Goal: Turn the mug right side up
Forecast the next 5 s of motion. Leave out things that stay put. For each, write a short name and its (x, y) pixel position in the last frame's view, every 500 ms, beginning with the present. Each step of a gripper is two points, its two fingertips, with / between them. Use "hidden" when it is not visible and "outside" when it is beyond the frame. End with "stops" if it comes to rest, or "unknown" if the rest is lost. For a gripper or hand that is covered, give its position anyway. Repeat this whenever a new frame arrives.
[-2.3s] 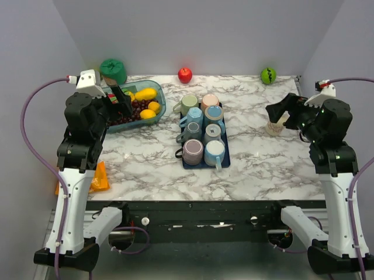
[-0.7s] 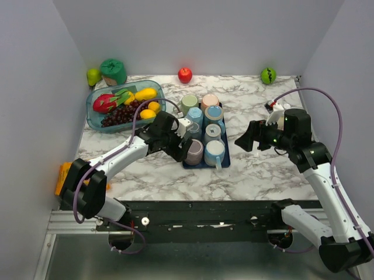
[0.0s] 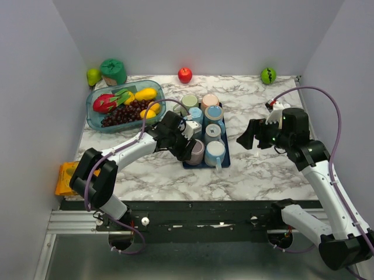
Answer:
mauve mug with black handle: (195, 152) (196, 152) (196, 152) (193, 152) (193, 134) (203, 96) (209, 93) (210, 89) (211, 89) (234, 78) (242, 88)
robot's left gripper: (184, 152)/(191, 159) (187, 155)/(191, 159) (187, 156)/(188, 157) (185, 157)/(185, 157) (186, 144)/(187, 144) (198, 112)/(199, 112) (205, 110)/(206, 110) (206, 107)/(207, 108) (207, 106)/(207, 107) (195, 106)/(206, 118) (179, 116)/(198, 123)
robot's right gripper: (238, 139)/(254, 137) (238, 141)/(255, 139) (239, 141)/(256, 139) (240, 141)/(256, 139) (234, 141)/(247, 137) (219, 137)/(224, 127) (207, 121)/(208, 113) (208, 110)/(208, 106) (207, 108)/(207, 108) (229, 97)/(230, 97) (244, 104)/(246, 104)

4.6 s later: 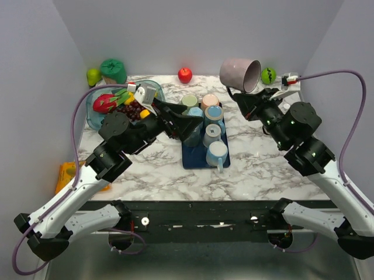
mauve mug with black handle: (240, 75) (243, 91) (241, 105) (236, 111) stops
robot's left gripper: (188, 106)/(202, 117) (178, 119)/(197, 125) (181, 126)/(199, 133) (181, 130)/(199, 136) (182, 136)/(200, 141) (193, 152)/(211, 156) (199, 156)/(218, 159) (202, 159)/(221, 161) (208, 162)/(225, 163) (211, 164)/(217, 164) (211, 163)/(213, 163)
robot's right gripper: (237, 93)/(238, 93) (248, 108)/(249, 108) (243, 116)/(244, 116) (237, 120)/(239, 120) (232, 114)/(247, 115) (249, 122)/(267, 127) (260, 133)/(278, 140) (261, 135)/(279, 142) (261, 137)/(279, 144) (260, 141)/(279, 148) (260, 143)/(278, 150)

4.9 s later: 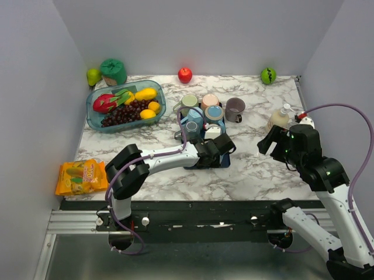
blue and white gradient mug: (217, 155) (218, 139) (219, 124) (231, 108) (240, 97) (243, 95) (254, 84) (254, 104) (255, 112) stops
robot's left gripper: (211, 163)/(214, 163) (209, 162)/(212, 162) (213, 137)/(216, 138) (222, 116)/(224, 117) (232, 115)/(234, 116) (234, 113)/(236, 115) (207, 110)/(225, 119) (189, 122)/(211, 128) (178, 119)/(199, 123) (175, 121)/(196, 125) (174, 125)/(194, 129)
robot's right gripper: (260, 143)/(278, 150) (257, 144)/(275, 150) (240, 142)/(253, 141) (232, 135)/(235, 126) (234, 127)/(231, 119) (235, 119)/(235, 119) (248, 103)/(248, 103) (257, 119)/(258, 119) (263, 125)/(265, 125) (259, 126)/(260, 126) (253, 123)/(263, 123)

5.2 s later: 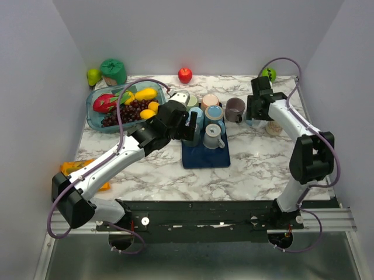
dark grey-teal mug: (191, 134) (191, 134) (191, 134) (192, 135) (193, 136) (194, 136) (194, 136) (194, 137) (198, 135) (218, 112) (233, 101)
robot's left gripper: (173, 126)/(193, 130) (178, 127)/(194, 138) (177, 126)/(189, 136) (183, 132)/(193, 141) (183, 143)/(190, 148) (185, 138)/(193, 144) (187, 139)/(190, 142) (188, 140)/(189, 140) (190, 140)/(190, 140) (211, 119)/(212, 119) (226, 112)/(227, 113)
robot's right gripper: (252, 119)/(266, 119) (247, 123)/(262, 126) (248, 127)/(263, 130) (248, 128)/(263, 131) (248, 132)/(262, 136) (248, 135)/(263, 139) (249, 136)/(264, 140) (249, 136)/(264, 140) (241, 139)/(254, 140) (228, 139)/(233, 132) (226, 127)/(226, 117)

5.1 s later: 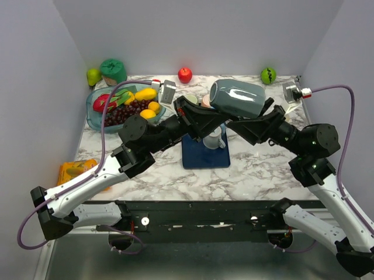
dark grey-teal mug: (237, 98) (242, 108) (248, 120) (251, 133) (245, 140) (242, 137) (240, 136) stops
robot's left gripper: (228, 112)/(228, 113) (225, 106)/(230, 113) (197, 108)/(213, 120) (187, 124)/(207, 132) (184, 125)/(204, 133) (182, 125)/(202, 134) (182, 127)/(202, 136) (188, 132)/(208, 139) (207, 136)/(228, 138) (207, 140)/(225, 136) (205, 142)/(220, 137)
robot's right gripper: (229, 122)/(228, 114) (232, 114)/(232, 113) (258, 108)/(259, 108) (255, 141)/(257, 141) (248, 143)/(250, 143) (242, 139)/(244, 139) (238, 137)/(243, 137) (238, 134)/(252, 136) (249, 135)/(265, 138) (254, 140)/(270, 144) (256, 143)/(272, 147)

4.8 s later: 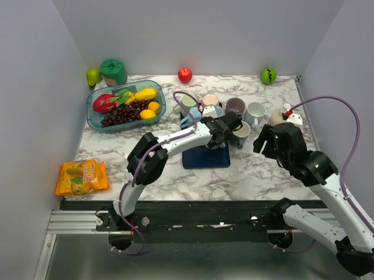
light grey footed mug: (213, 136) hidden hidden hidden hidden (202, 145) (203, 136) (208, 128) (205, 139) (200, 148) (196, 153)
robot's left gripper: (205, 143)/(222, 137) (201, 147)/(213, 144) (198, 144)/(210, 143) (203, 143)/(209, 143) (205, 145)/(206, 145) (200, 146)/(201, 146) (200, 122)/(202, 122) (205, 120)/(207, 120) (205, 126)/(206, 126) (201, 137)/(202, 137) (199, 142)/(200, 142)
robot's right gripper: (255, 142)/(271, 146) (257, 143)/(273, 147) (256, 144)/(272, 148) (256, 144)/(272, 148) (257, 144)/(272, 148) (250, 144)/(265, 146) (226, 141)/(235, 137) (222, 139)/(228, 134) (215, 148)/(224, 146) (217, 151)/(227, 151) (219, 154)/(230, 155)

